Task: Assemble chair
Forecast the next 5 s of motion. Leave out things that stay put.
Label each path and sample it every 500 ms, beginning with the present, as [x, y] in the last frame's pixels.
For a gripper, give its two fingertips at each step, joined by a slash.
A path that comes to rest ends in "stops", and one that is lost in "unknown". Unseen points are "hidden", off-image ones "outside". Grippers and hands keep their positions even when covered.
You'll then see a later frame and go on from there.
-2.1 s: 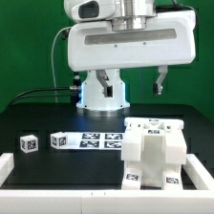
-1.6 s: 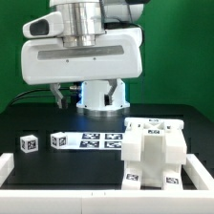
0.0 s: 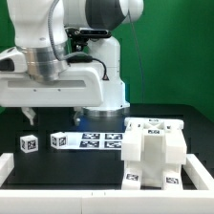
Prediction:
white cube nut with markers: [59, 140] [59, 140] [59, 140] [59, 140] [59, 140] [60, 140] [61, 140] [63, 138] [65, 132] [63, 133] [60, 139]
gripper: [38, 124]/[70, 124] [46, 128]/[77, 127] [44, 133]/[74, 131] [48, 135]/[76, 134] [51, 137]/[78, 138] [51, 138]/[77, 139] [54, 136]/[74, 138] [63, 135]/[68, 135] [66, 131]/[71, 132] [64, 137]/[70, 137] [60, 146]/[66, 147]

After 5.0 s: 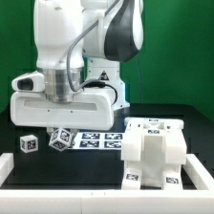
white cube nut with markers: [60, 139] [61, 144] [63, 157] [66, 167] [66, 169] [66, 169] [66, 169] [66, 168] [67, 164] [68, 158] [69, 153]
gripper: [60, 146]/[66, 147] [60, 152]/[66, 153] [62, 160]/[68, 160] [52, 159]/[78, 161] [51, 156]/[82, 158] [48, 156]/[83, 157] [45, 169]/[79, 172] [52, 170]/[72, 172] [58, 159]/[71, 159] [58, 155]/[74, 155] [49, 155]/[79, 155]

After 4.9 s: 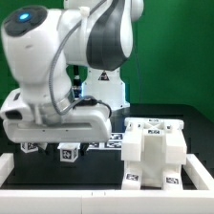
white cube nut with markers: [69, 153] [69, 153] [69, 153] [68, 151] [67, 145] [66, 143] [64, 150] [61, 151] stops
gripper: [50, 153]/[80, 154] [50, 156]/[80, 158] [57, 150]/[84, 153] [63, 151]/[78, 152] [64, 146]/[76, 147] [58, 147]/[71, 147] [57, 154]/[69, 155] [51, 153]/[72, 155] [44, 150]/[74, 151] [40, 148]/[70, 148] [41, 146]/[70, 149]

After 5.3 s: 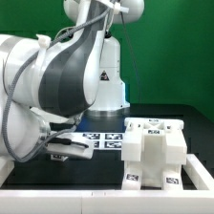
white cube nut with markers: [60, 152] [59, 152] [62, 147] [71, 119] [86, 111] [116, 97] [153, 95] [163, 105] [177, 108] [179, 113] [177, 117]
gripper: [40, 147]/[68, 151] [44, 148]/[69, 153] [54, 145]/[66, 147] [64, 119]/[78, 119] [81, 102]/[97, 102] [99, 86]/[116, 86] [151, 92]/[168, 91] [150, 102]/[167, 102] [172, 105]/[188, 105] [171, 112]/[187, 112] [164, 112]/[179, 113]

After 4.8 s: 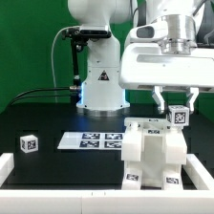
white cube nut with markers: [178, 116] [175, 119] [179, 119] [181, 119] [182, 120] [183, 120] [183, 120] [183, 120] [183, 120] [184, 121] [187, 122]
white chair assembly: [154, 154] [153, 154] [159, 155] [161, 155] [161, 155] [161, 155] [161, 155] [161, 155] [161, 155] [162, 155] [166, 154]
gripper: [167, 112]/[183, 113] [166, 115]/[182, 116] [170, 115]/[186, 116] [168, 115]/[190, 116] [162, 116]/[197, 117] [168, 106]/[206, 105] [165, 104]/[204, 104] [162, 117]/[200, 120] [160, 112]/[198, 114] [177, 113]/[181, 113] [180, 113]/[180, 113]

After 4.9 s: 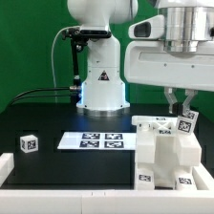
white cube nut with markers: [187, 122] [187, 121] [186, 121] [184, 120] [183, 119] [183, 120] [184, 120] [184, 120] [184, 120] [184, 120] [182, 121]
gripper: [180, 113]/[180, 113] [171, 112]/[188, 115] [166, 109]/[204, 114] [167, 116]/[202, 121] [177, 117]/[192, 120] [178, 117]/[190, 120] [181, 117]/[187, 121] [176, 115]/[195, 123] [170, 116]/[204, 122] [163, 118]/[201, 118] [173, 118]/[191, 118]

